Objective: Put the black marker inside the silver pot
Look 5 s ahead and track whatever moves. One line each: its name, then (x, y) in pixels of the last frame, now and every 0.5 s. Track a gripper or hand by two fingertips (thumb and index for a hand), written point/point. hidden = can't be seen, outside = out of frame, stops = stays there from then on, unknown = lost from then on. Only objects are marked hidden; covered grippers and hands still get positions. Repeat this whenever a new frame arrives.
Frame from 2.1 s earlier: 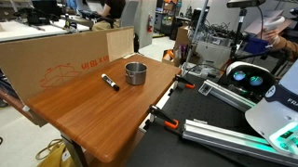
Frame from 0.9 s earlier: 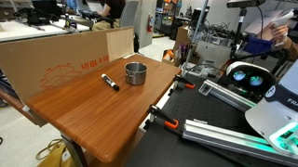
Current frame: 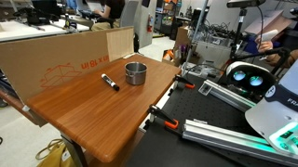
black and white marker: (110, 82) (110, 82) (110, 82) (110, 82) (110, 82) (110, 82) (110, 82) (110, 82) (111, 81) (111, 77) (109, 70)
human hand: (264, 43)/(257, 40) (263, 56)/(256, 56) (262, 64)/(256, 63) outside outside outside outside outside outside outside outside
gripper: (145, 6)/outside (131, 22)/(108, 18) (123, 37)/(101, 34) (125, 53)/(104, 54) (123, 63)/(103, 66) (122, 68)/(103, 74) (117, 73)/(98, 80) (112, 77)/(102, 81) (110, 77)/(106, 79) (105, 73)/(101, 74) (99, 62)/(94, 62)

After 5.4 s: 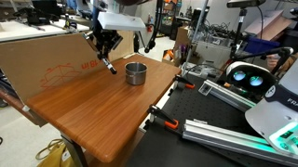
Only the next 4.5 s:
black and white marker: (109, 65) (120, 61) (128, 58) (132, 59) (134, 62) (134, 66) stops
human hand: (275, 56)/(268, 57) (276, 56)/(269, 56) (276, 56)/(269, 57) (277, 59)/(270, 60) (281, 64)/(275, 65) (283, 65)/(276, 66) (280, 62)/(273, 62) (276, 50)/(268, 50) (272, 48)/(264, 49) outside
gripper: (105, 57)/(100, 58) (115, 50)/(111, 51) (123, 49)/(119, 50) (128, 52)/(124, 52) (130, 53)/(127, 53) (130, 58)/(124, 59) (134, 58)/(120, 61) (137, 57)/(119, 60) (145, 46)/(124, 45) (146, 46)/(126, 46)

